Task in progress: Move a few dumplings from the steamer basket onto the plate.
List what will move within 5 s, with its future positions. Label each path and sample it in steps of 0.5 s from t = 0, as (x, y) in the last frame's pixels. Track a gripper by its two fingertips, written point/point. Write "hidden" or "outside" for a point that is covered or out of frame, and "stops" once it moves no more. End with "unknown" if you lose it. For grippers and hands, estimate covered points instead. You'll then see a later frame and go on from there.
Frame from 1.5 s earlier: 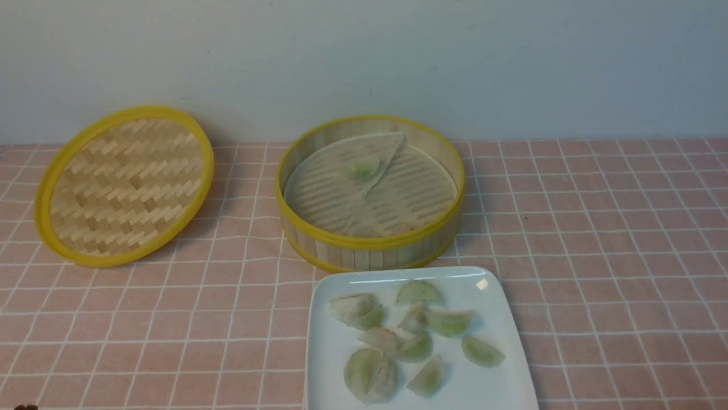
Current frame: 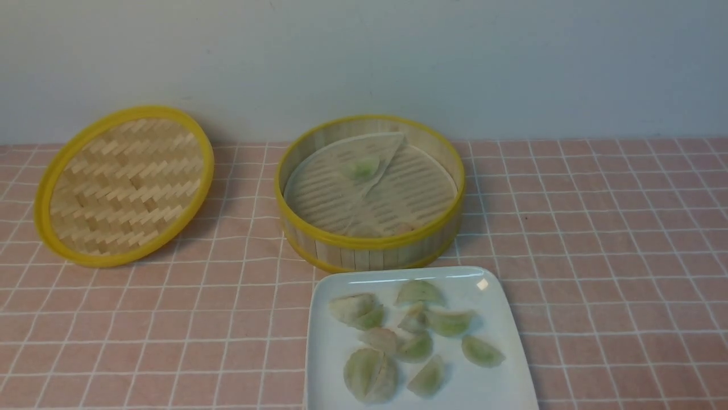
green dumpling: (362, 170) (362, 170) (362, 170) hidden hidden hidden hidden hidden (454, 358) stops
robot's left gripper: outside (174, 177)/(175, 177) (326, 127)/(327, 127) (345, 143)/(356, 153) (348, 162)/(364, 175) (342, 107)/(354, 115) (321, 172)/(336, 182) (420, 338)/(433, 352) (430, 325)/(452, 350) (317, 186)/(317, 186) (264, 296)/(264, 296)

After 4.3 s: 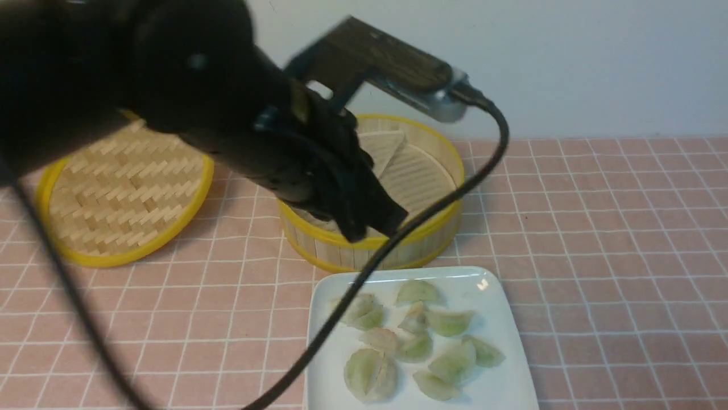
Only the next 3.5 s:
robot's left gripper: (367, 205)/(368, 206) (272, 275)/(272, 275) (218, 246)/(218, 246) (28, 332)/(28, 332) outside stops

